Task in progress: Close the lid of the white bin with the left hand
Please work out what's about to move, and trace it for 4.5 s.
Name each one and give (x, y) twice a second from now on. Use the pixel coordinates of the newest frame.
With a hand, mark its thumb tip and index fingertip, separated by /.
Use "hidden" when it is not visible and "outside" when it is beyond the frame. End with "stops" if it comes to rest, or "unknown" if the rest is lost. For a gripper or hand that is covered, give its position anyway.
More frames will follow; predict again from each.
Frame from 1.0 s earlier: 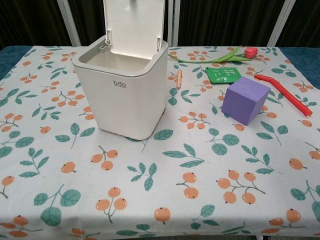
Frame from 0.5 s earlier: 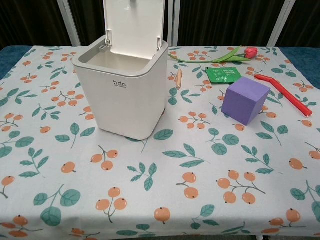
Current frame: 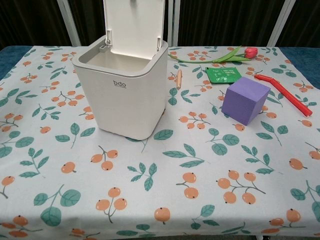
white bin lid: (134, 23) (134, 23) (134, 23) (132, 23) (126, 25) (120, 38) (121, 53) stops
left robot hand: outside outside outside (107, 0)/(139, 0) (87, 0)/(120, 0) (67, 4)/(101, 28) (66, 34)/(98, 58) (68, 43)/(103, 64) outside outside

